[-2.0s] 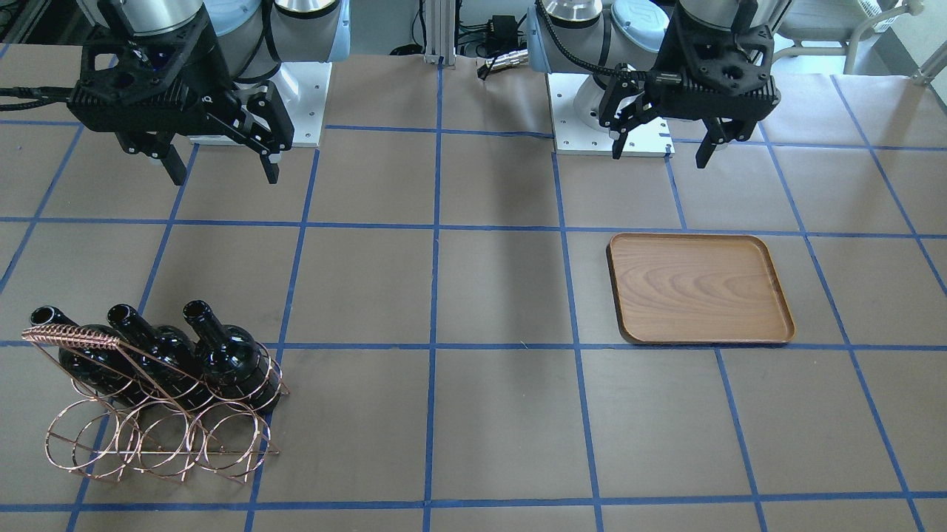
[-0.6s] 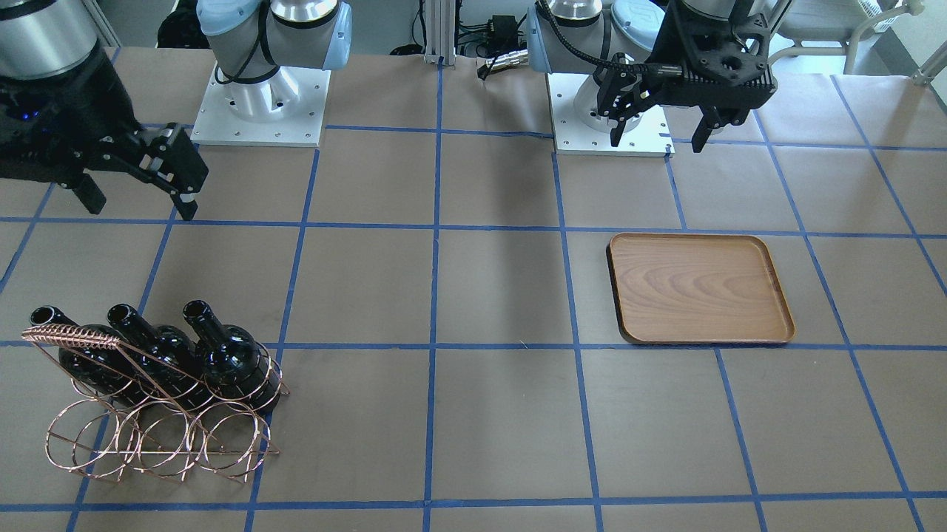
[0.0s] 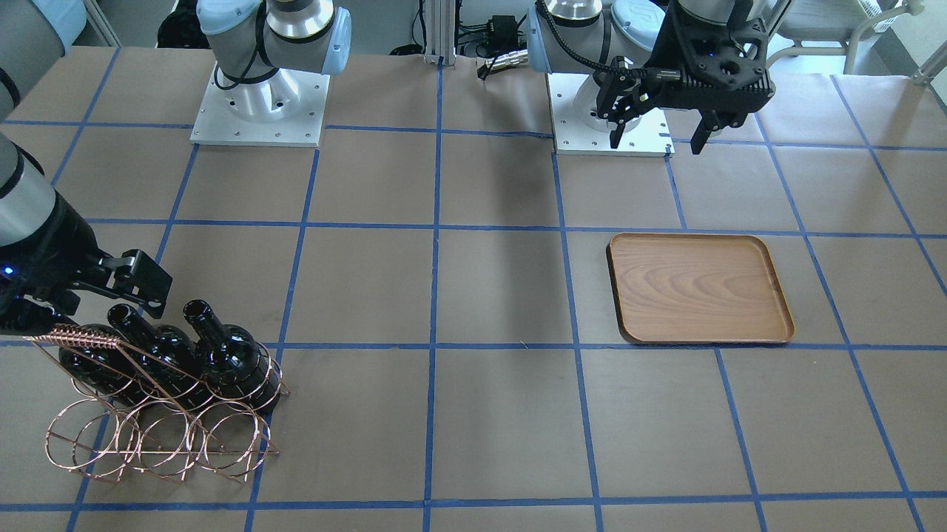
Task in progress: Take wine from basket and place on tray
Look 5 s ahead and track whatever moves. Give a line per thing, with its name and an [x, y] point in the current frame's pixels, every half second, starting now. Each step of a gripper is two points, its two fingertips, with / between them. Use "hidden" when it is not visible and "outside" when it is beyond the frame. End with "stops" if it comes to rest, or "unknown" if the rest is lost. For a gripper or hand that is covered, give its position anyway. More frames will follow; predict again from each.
dark wine bottle: [164, 356] [160, 351] [156, 347] [151, 342] [133, 288] [272, 255] [411, 222] [479, 211] [532, 205] [544, 210] [548, 216]
robot's left gripper: [690, 150]/[616, 145] [691, 150]/[617, 145] [690, 149]/[616, 144] [690, 149]/[616, 144] [690, 147]/[616, 142] [693, 143]/[620, 138] [699, 144]/[625, 140] [702, 145]/[628, 141] [734, 150]/[661, 150] stops
robot's right gripper: [155, 309]/[75, 305] [160, 334]/[93, 331] [153, 322]/[127, 322] [115, 310]/[85, 309] [106, 209]/[73, 207] [257, 190]/[230, 186] [414, 181]/[391, 175] [517, 174]/[496, 170] [543, 170]/[523, 167] [548, 170]/[517, 165] [554, 165]/[514, 159]

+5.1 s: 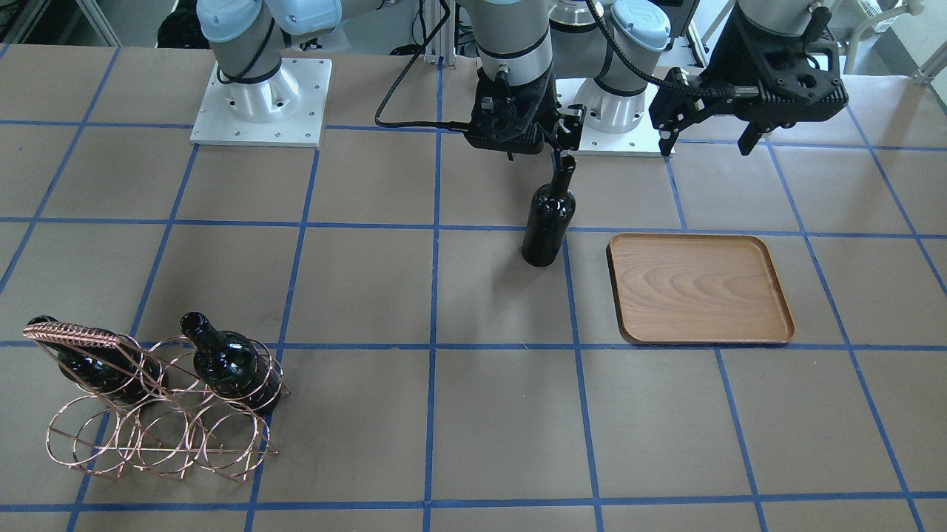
robot's left gripper: [738, 150]/[666, 151] [727, 150]/[656, 150] [678, 149]/[609, 145] [635, 155]/[571, 149] [606, 164]/[546, 157] [599, 173]/[542, 166] [588, 183]/[540, 177] [583, 184]/[544, 179] [580, 183]/[549, 180] stops
robot's right gripper: [554, 163]/[513, 158] [507, 168]/[458, 162] [360, 170]/[298, 161] [257, 143]/[177, 132] [240, 132]/[158, 120] [242, 127]/[160, 115] [245, 150]/[162, 140] [247, 171]/[165, 162] [250, 175]/[168, 167] [249, 177]/[167, 168] [243, 175]/[160, 164]

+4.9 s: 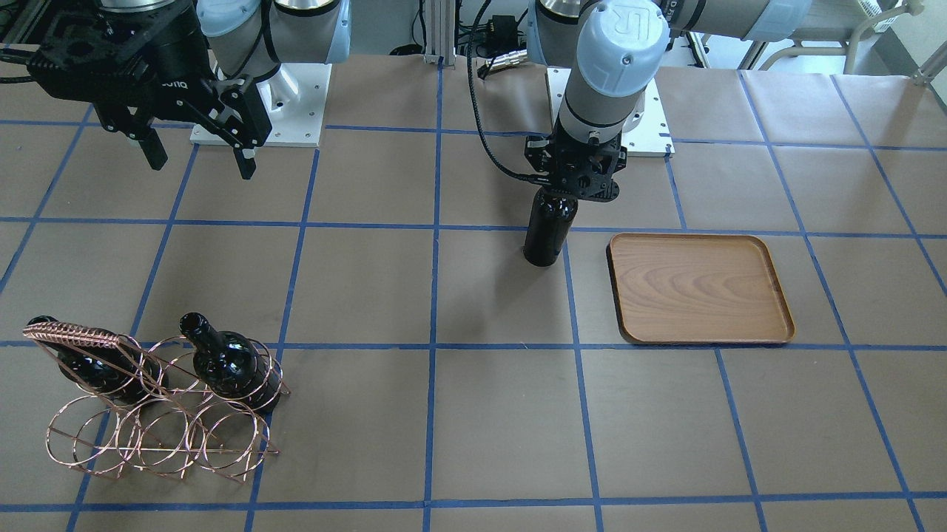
dark wine bottle: [550, 217] [612, 229] [674, 240] [736, 252] [741, 254] [740, 256] [736, 257] stops
robot's left gripper: [573, 181]/[554, 179] [582, 180]/[561, 178] [662, 174]/[639, 172] [787, 201]/[764, 198] [784, 216]/[763, 212] [787, 218]/[767, 215] [783, 221]/[763, 217] [782, 222]/[760, 218] [807, 212]/[749, 202] [804, 174]/[737, 168] [764, 157]/[696, 158]
robot's right gripper: [245, 175]/[163, 165] [236, 170]/[153, 158] [247, 160]/[167, 149] [250, 160]/[170, 149] [267, 160]/[190, 152] [265, 160]/[188, 152] [259, 160]/[180, 151] stops

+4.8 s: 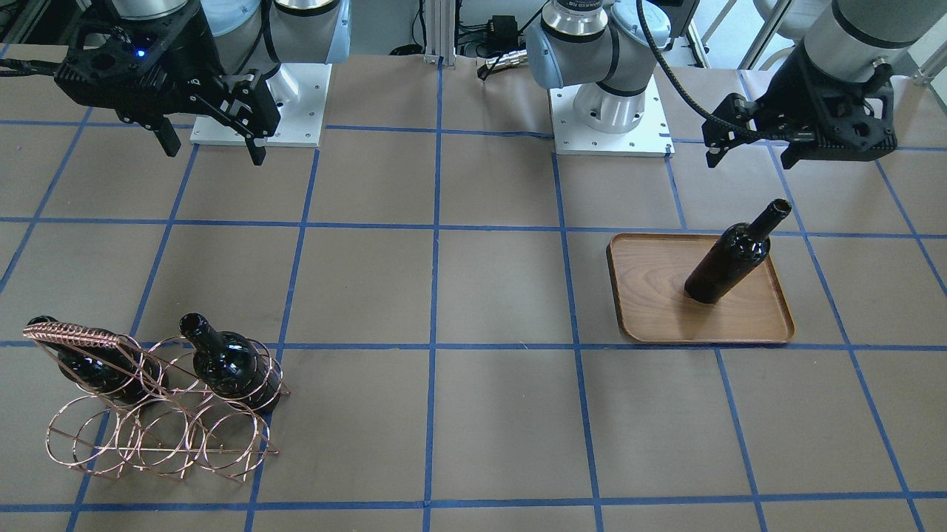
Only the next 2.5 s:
robot's left gripper: [782, 164]/[714, 162] [748, 151]/[680, 153] [730, 154]/[661, 155] [690, 172]/[619, 171] [683, 170]/[612, 168] [683, 166]/[612, 164]

